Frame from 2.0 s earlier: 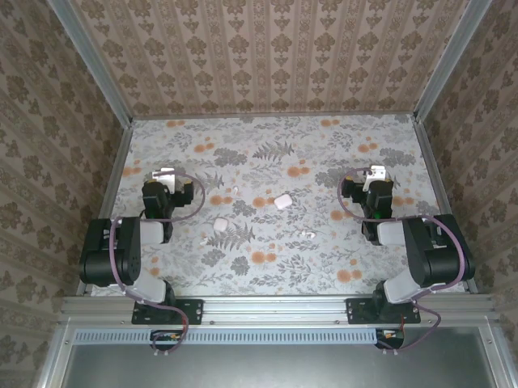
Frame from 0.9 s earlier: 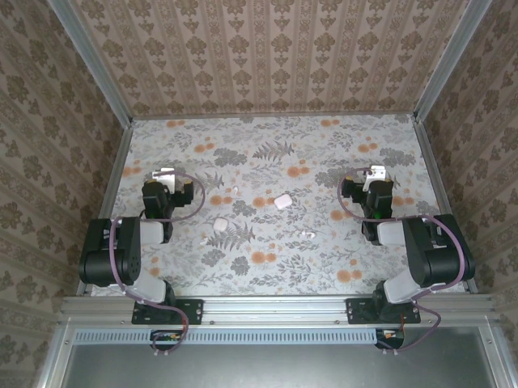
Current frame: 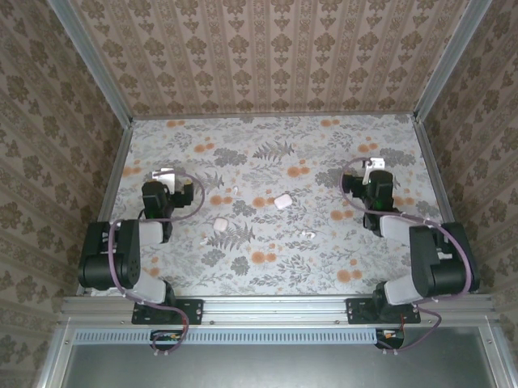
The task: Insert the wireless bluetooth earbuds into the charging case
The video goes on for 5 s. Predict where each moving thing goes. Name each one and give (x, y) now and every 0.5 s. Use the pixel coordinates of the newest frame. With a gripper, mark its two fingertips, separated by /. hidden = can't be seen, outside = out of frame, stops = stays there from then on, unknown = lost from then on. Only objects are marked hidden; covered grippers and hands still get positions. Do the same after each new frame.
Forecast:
white charging case: (282, 201) (282, 201) (282, 201) (282, 201) (284, 203) (287, 205) (288, 192) (285, 174) (281, 170) (280, 169) (262, 161)
robot's left gripper: (158, 182)/(186, 183) (148, 164)/(178, 160) (195, 191)/(223, 194) (209, 199)/(235, 203) (209, 198)/(235, 203) (213, 195)/(238, 200) (223, 189)/(243, 197) (258, 183)/(275, 196) (277, 171)/(289, 183) (282, 169)/(286, 173) (258, 159)/(261, 161)
robot's right gripper: (348, 174)/(377, 175) (312, 176)/(341, 172) (275, 198)/(301, 189) (271, 203)/(295, 194) (273, 203)/(292, 197) (278, 203)/(293, 200) (282, 190)/(297, 192) (279, 165)/(292, 171) (277, 163)/(289, 169) (276, 162)/(289, 169) (281, 155)/(299, 160)

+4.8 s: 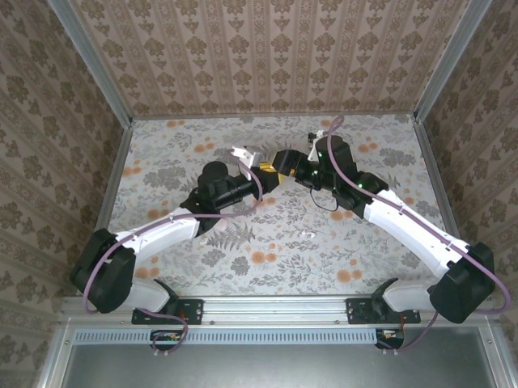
white charging case: (278, 168) (243, 152) (243, 150) (246, 147) (247, 146) (246, 149) (255, 162) (263, 171) (264, 170) (264, 169) (263, 174)
robot's left gripper: (279, 168)/(282, 170) (239, 152)/(242, 154) (245, 151)/(245, 153) (248, 148)/(248, 150) (248, 147)/(248, 148) (248, 150)/(248, 152) (238, 159)/(246, 172) (250, 165)/(255, 177) (262, 168)/(263, 176) (262, 170)/(263, 174) (263, 176)/(265, 179)
robot's right gripper: (274, 160)/(289, 168) (282, 150)/(297, 150) (262, 149)/(267, 148) (253, 145)/(256, 144) (251, 146)/(252, 146) (251, 149)/(252, 148) (261, 158)/(263, 156) (271, 176)/(273, 173) stops

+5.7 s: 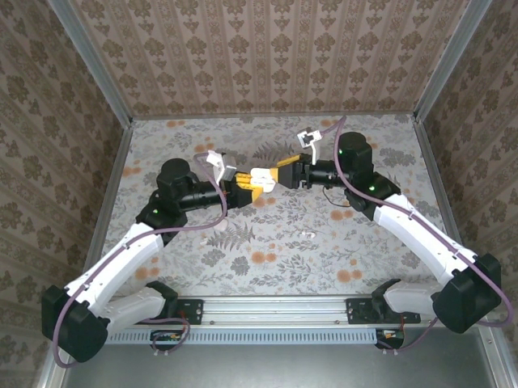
white charging case: (262, 180) (252, 177) (246, 181) (245, 183) (244, 184) (244, 185) (242, 185) stops
white earbud: (303, 234) (303, 234) (303, 234) hidden (303, 234) (303, 232) (301, 228) (299, 223) (298, 219) (298, 220) (298, 229)
robot's left gripper: (260, 184)/(261, 188) (248, 180)/(251, 183) (243, 184)/(246, 187) (243, 187)/(246, 190) (242, 188)/(245, 191) (242, 188)/(244, 191) (241, 190)/(244, 193) stops
robot's right gripper: (271, 170)/(278, 165) (290, 176)/(303, 175) (296, 225)/(310, 228) (294, 237)/(305, 240) (290, 232)/(300, 234) (291, 231)/(305, 234) (283, 220)/(297, 221) (289, 215)/(302, 216) (288, 207)/(296, 206) (296, 215)/(301, 215) (295, 225)/(302, 226)

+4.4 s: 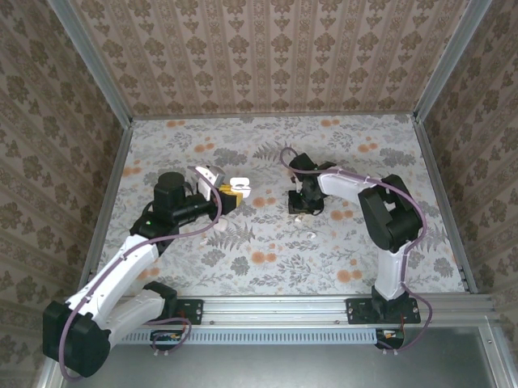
white earbud: (298, 219) (298, 228) (297, 235) (296, 237) hidden hidden hidden hidden (296, 237) stops
white earbud: (312, 235) (312, 235) (312, 237) (309, 244) (309, 244) hidden hidden hidden hidden (325, 234) (325, 234)
robot's right gripper: (294, 212)/(299, 212) (296, 222)/(301, 223) (296, 231)/(304, 232) (293, 233)/(304, 235) (292, 237)/(303, 236) (293, 237)/(303, 231) (304, 247)/(310, 247) (303, 247)/(304, 248) (328, 231)/(330, 232) (316, 233)/(325, 235) (288, 232)/(298, 233)

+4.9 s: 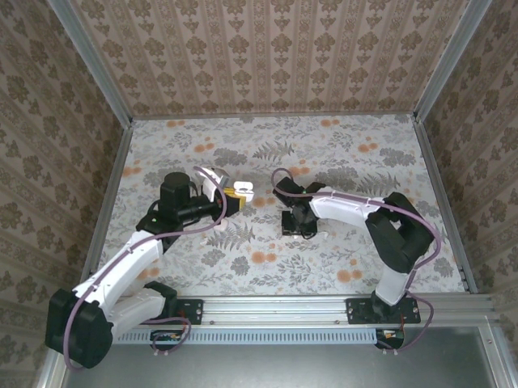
white charging case: (243, 192) (243, 192) (243, 193) (242, 193) (242, 194) (242, 195) (242, 196) (246, 195) (256, 198) (262, 203) (266, 208)
white earbud: (296, 237) (296, 237) (296, 237) hidden hidden hidden hidden (286, 225) (281, 221) (275, 217) (269, 214)
robot's left gripper: (241, 195)/(244, 198) (240, 196)/(243, 199) (241, 196)/(243, 199) (240, 196)/(243, 199) (240, 196)/(243, 199) (239, 199)/(242, 202) (239, 199)/(242, 202) (242, 199)/(244, 202) (256, 201)/(258, 205) (260, 207)/(262, 211) (263, 211)/(264, 215)
robot's right gripper: (289, 233)/(299, 233) (287, 235)/(298, 235) (299, 233)/(311, 233) (293, 236)/(302, 233) (293, 234)/(300, 230) (295, 235)/(301, 231) (296, 232)/(299, 231) (292, 225)/(294, 225) (279, 219)/(280, 219) (270, 211)/(271, 211) (266, 209)/(267, 208)

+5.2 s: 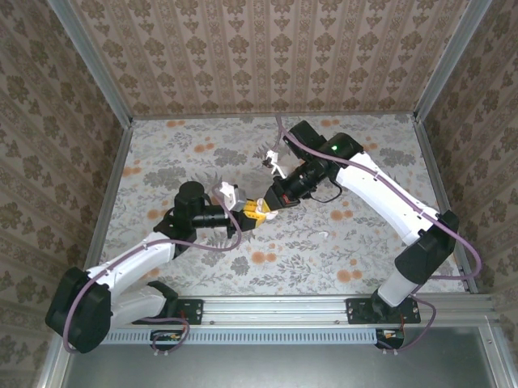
white charging case: (267, 209) (269, 211) (269, 211) (268, 211) (267, 210) (262, 204) (257, 197) stops
white earbud: (267, 213) (267, 214) (268, 214) (269, 214) (270, 213) (265, 207) (261, 200) stops
robot's left gripper: (264, 211)/(264, 216) (265, 213)/(265, 218) (265, 213)/(266, 218) (267, 212)/(268, 217) (264, 213)/(265, 217) (254, 205)/(256, 209) (254, 198)/(257, 202) stops
robot's right gripper: (266, 210)/(267, 210) (268, 212)/(268, 212) (269, 213)/(269, 213) (271, 208)/(272, 208) (281, 194)/(281, 194) (296, 172)/(299, 171) (291, 141)/(301, 142) (292, 125)/(301, 128) (295, 125)/(304, 129) (292, 130)/(298, 133) (291, 137)/(293, 138)

